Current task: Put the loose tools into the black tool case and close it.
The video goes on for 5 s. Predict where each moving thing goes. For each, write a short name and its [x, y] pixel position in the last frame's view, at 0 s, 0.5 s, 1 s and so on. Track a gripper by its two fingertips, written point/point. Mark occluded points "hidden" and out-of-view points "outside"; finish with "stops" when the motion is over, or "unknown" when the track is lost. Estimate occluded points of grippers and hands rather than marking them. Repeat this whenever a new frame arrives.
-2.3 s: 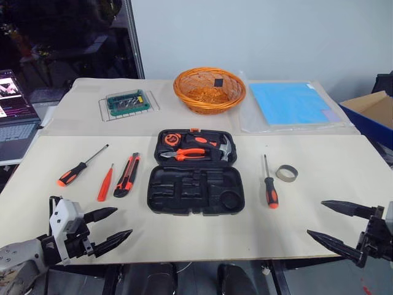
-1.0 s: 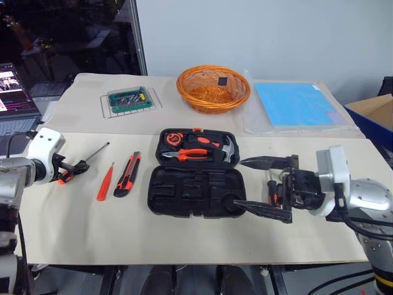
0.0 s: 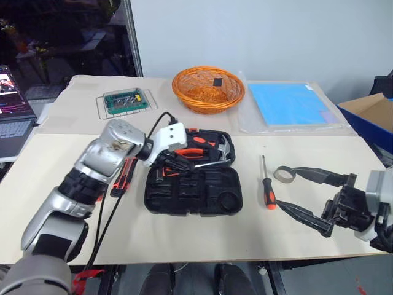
black and orange screwdriver: [192, 168] [188, 171] [186, 172] stops
black and orange screwdriver: [270, 186] [270, 186] [270, 186] [270, 186] [270, 186] [270, 186] [272, 188] [259, 187] [235, 184] [211, 181] [208, 181]
left gripper: [192, 163]/[194, 168] [186, 167]/[189, 172] [185, 156]/[188, 165] [183, 163]/[185, 169] [183, 167]/[185, 171] [193, 166]/[197, 186] [200, 168]/[205, 197] [188, 172]/[195, 200] [167, 178]/[176, 206] [147, 184]/[157, 212] [143, 182]/[154, 207]
right gripper: [292, 169]/[274, 201] [290, 170]/[273, 202] [287, 169]/[270, 202] [290, 169]/[269, 199] [301, 172]/[276, 192] [296, 178]/[270, 193] [283, 187]/[269, 196] [266, 188]/[260, 192] [243, 182]/[240, 187] [221, 176]/[220, 183] [214, 177]/[213, 182]

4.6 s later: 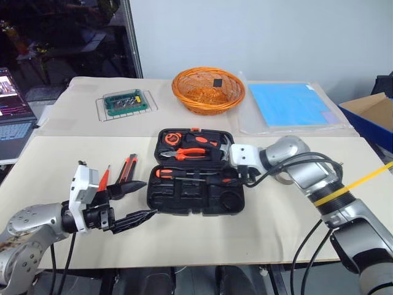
orange voltage tester pen: [105, 184] [105, 184] [105, 184] [100, 188] [100, 188] [103, 183] [108, 175] [112, 168] [170, 178] [181, 186] [177, 187]
left gripper: [147, 183]/[158, 211] [142, 181]/[153, 206] [134, 178]/[148, 198] [99, 183]/[120, 186] [104, 177]/[126, 179] [109, 172]/[127, 174] [111, 167]/[124, 170] [114, 163]/[120, 165] [169, 175]/[172, 179] [180, 183]/[183, 189] [175, 184]/[177, 191]
right gripper: [220, 176]/[219, 182] [213, 177]/[212, 182] [206, 179]/[205, 183] [217, 171]/[213, 193] [225, 166]/[219, 200] [227, 166]/[221, 201] [229, 166]/[222, 201] [230, 167]/[223, 201] [262, 174]/[252, 208] [269, 177]/[258, 212] [268, 177]/[257, 212]

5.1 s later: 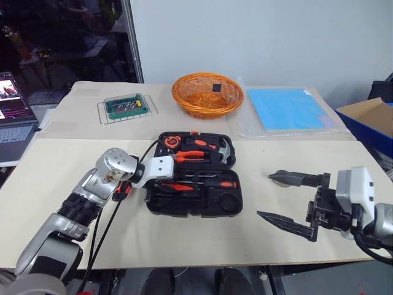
orange and black utility knife: [127, 177] [127, 177] [127, 177] [127, 177] [129, 177] [137, 170] [192, 197] [189, 201] [187, 204] [185, 206] [185, 207]
left gripper: [174, 184]/[176, 191] [171, 182]/[176, 197] [177, 176]/[179, 178] [176, 182]/[177, 184] [123, 182]/[141, 183] [131, 175]/[146, 178] [177, 195]/[184, 208] [177, 195]/[182, 205] [177, 196]/[180, 201] [174, 197]/[176, 199] [174, 194]/[175, 196]
right gripper: [268, 176]/[257, 212] [268, 175]/[256, 211] [265, 174]/[254, 209] [263, 175]/[252, 210] [254, 171]/[246, 206] [257, 175]/[249, 209] [278, 185]/[267, 220] [276, 185]/[266, 220] [275, 184]/[264, 220] stops

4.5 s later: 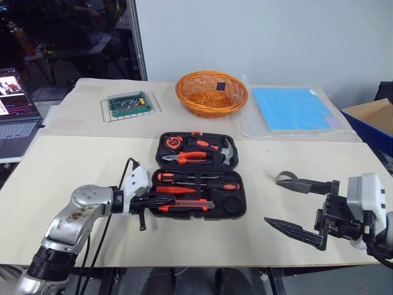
roll of dark tape: [286, 179] [286, 179] [286, 179] [286, 179] [286, 179] [285, 180] [283, 184] [281, 188] [278, 192] [282, 192] [254, 181]
left gripper: [174, 197]/[176, 199] [174, 194]/[175, 196] [173, 190]/[174, 193] [171, 202]/[172, 204] [181, 196]/[183, 203] [200, 166]/[206, 195] [201, 166]/[209, 194] [201, 166]/[211, 193] [201, 166]/[212, 192] [202, 165]/[212, 191] [189, 177]/[194, 209]
right gripper: [275, 183]/[264, 218] [274, 184]/[263, 220] [272, 185]/[261, 221] [270, 187]/[259, 222] [280, 189]/[268, 218] [306, 189]/[292, 202] [297, 187]/[284, 198] [287, 184]/[277, 195] [282, 184]/[273, 193] [276, 194]/[269, 203] [254, 182]/[251, 187]

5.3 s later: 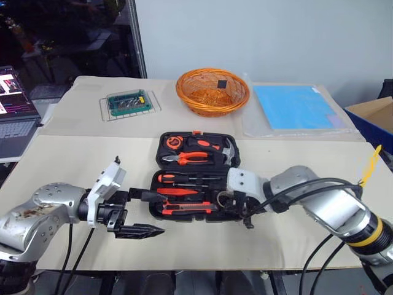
black and orange screwdriver: [185, 179] [185, 179] [185, 179] [183, 179] [182, 179] [187, 168] [190, 172] hidden hidden hidden hidden
black and orange screwdriver: [212, 187] [212, 188] [212, 188] [211, 188] [211, 187] [216, 176] [217, 184] hidden hidden hidden hidden
orange voltage tester pen: [177, 192] [177, 192] [177, 192] [174, 193] [174, 192] [181, 182] [180, 182] hidden hidden hidden hidden
orange and black utility knife: [189, 208] [189, 208] [189, 208] [186, 209] [186, 208] [192, 197] [188, 199] hidden hidden hidden hidden
roll of dark tape: [227, 200] [232, 204] [233, 207] [231, 209] [231, 207] [236, 194] [232, 206] hidden hidden hidden hidden
black tool case: [198, 178] [198, 178] [198, 178] [196, 179] [195, 178] [200, 162] [203, 172] [203, 189] [201, 189] [196, 172] [192, 162]
left gripper: [168, 199]/[165, 231] [164, 197]/[163, 230] [163, 168]/[169, 189] [163, 149]/[170, 157] [166, 149]/[169, 153] [167, 136]/[170, 140] [164, 142]/[165, 145] [144, 171]/[145, 183] [148, 194]/[146, 216] [168, 188]/[169, 210] [179, 178]/[183, 197]
right gripper: [227, 203]/[225, 210] [233, 207]/[231, 214] [233, 176]/[227, 187] [231, 154]/[226, 162] [231, 149]/[230, 152] [235, 136]/[233, 139] [251, 159]/[250, 162] [263, 202]/[261, 211] [250, 215]/[248, 221] [239, 185]/[236, 188] [232, 167]/[221, 175]

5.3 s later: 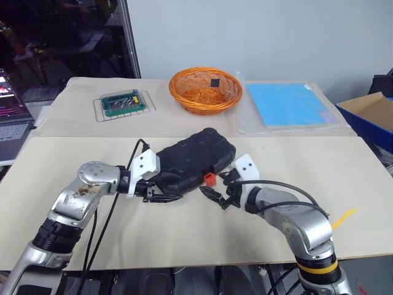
black tool case: [190, 162] [190, 162] [190, 162] [190, 162] [188, 161] [187, 160] [186, 159] [187, 159] [184, 161] stops
right gripper: [219, 175]/[199, 187] [219, 179]/[203, 187] [215, 180]/[204, 186] [215, 179]/[205, 184] [212, 177]/[205, 181] [209, 176]/[206, 179] [207, 173]/[205, 175] [206, 163]/[204, 165] [201, 163]/[200, 166] stops

